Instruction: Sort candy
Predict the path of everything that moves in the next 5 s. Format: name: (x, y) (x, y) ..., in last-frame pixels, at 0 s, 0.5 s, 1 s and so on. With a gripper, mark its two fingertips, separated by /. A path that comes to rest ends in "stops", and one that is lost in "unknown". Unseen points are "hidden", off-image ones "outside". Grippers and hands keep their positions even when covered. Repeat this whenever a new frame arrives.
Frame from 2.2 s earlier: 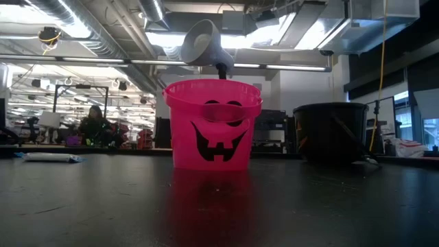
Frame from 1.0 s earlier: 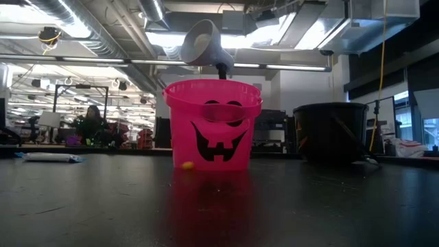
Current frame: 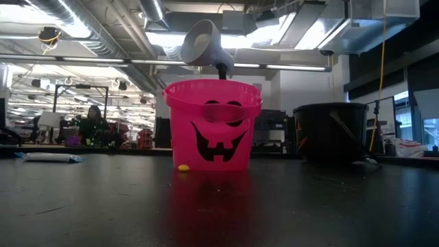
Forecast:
left gripper: outside outside outside (102, 41)/(106, 38) (90, 50)/(94, 48) (69, 71)/(76, 70) (80, 95)/(84, 93) (52, 139)/(57, 133) (37, 156)/(44, 152) stops

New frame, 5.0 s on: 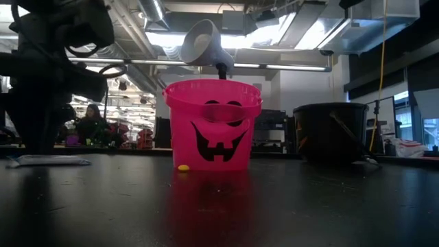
white snack bar with blue ends: (50, 161) (54, 161) (64, 156) (120, 75) hidden hidden hidden hidden hidden hidden hidden
left gripper: (37, 159)/(45, 155) (32, 166)/(43, 158) (41, 157)/(47, 152) (100, 78)/(105, 74) outside outside outside outside outside outside outside

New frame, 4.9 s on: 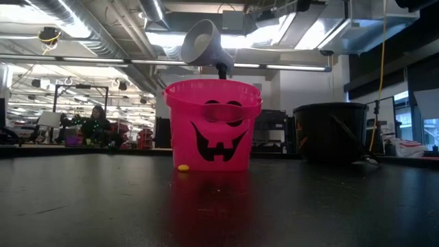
white snack bar with blue ends: hidden hidden (321, 37) (320, 56) (323, 88) hidden hidden hidden hidden hidden hidden
right gripper: outside outside (315, 25)/(322, 25) (315, 49)/(322, 49) (318, 85)/(325, 85) (310, 86)/(321, 85) (287, 23)/(298, 21) (283, 1)/(292, 0) (281, 1)/(287, 0) (280, 8)/(284, 6) (279, 12)/(283, 10)

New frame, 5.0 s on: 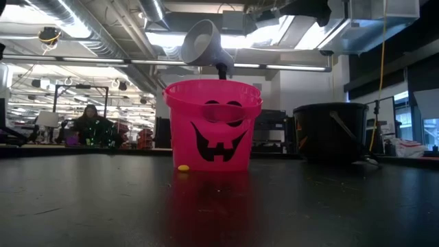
white snack bar with blue ends: hidden (74, 43) (142, 23) (179, 17) (192, 18) (197, 16) (197, 16) (206, 18) (253, 20) (325, 34) hidden
left gripper: outside (63, 43)/(67, 38) (146, 29)/(148, 25) (188, 25)/(189, 20) (202, 24)/(203, 19) (206, 21)/(208, 16) (203, 19)/(205, 13) (191, 12)/(192, 5) outside outside outside
right gripper: (279, 12)/(283, 10) (260, 19)/(264, 16) (227, 5)/(233, 3) (207, 16)/(211, 12) (203, 19)/(207, 14) (202, 15)/(205, 8) (202, 10)/(205, 7) (210, 9)/(213, 5) (253, 8)/(258, 6) (320, 29)/(326, 30) (321, 63)/(330, 64)

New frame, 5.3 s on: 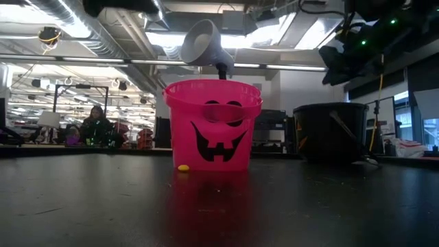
left gripper: (154, 14)/(158, 10) (156, 92)/(168, 80) (162, 147)/(182, 143) (175, 164)/(198, 162) (178, 170)/(191, 168) (171, 152)/(177, 148) (158, 124)/(163, 119) outside outside outside outside
right gripper: (322, 84)/(332, 85) (314, 81)/(328, 85) (311, 79)/(324, 84) (311, 79)/(324, 84) (311, 79)/(324, 84) (311, 79)/(324, 84) (306, 65)/(317, 58) (299, 43)/(306, 20) outside outside outside

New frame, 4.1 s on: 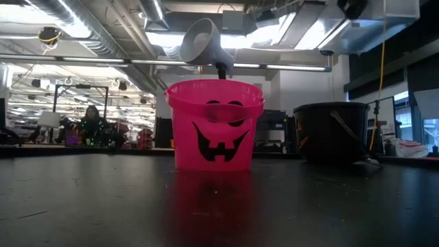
small yellow candy: hidden hidden hidden hidden hidden (246, 167) (170, 167) (122, 166) (128, 166) (133, 166) (138, 166)
left gripper: outside outside outside outside outside outside outside outside (123, 90)/(127, 86) (120, 129)/(124, 124) (117, 167)/(121, 163)

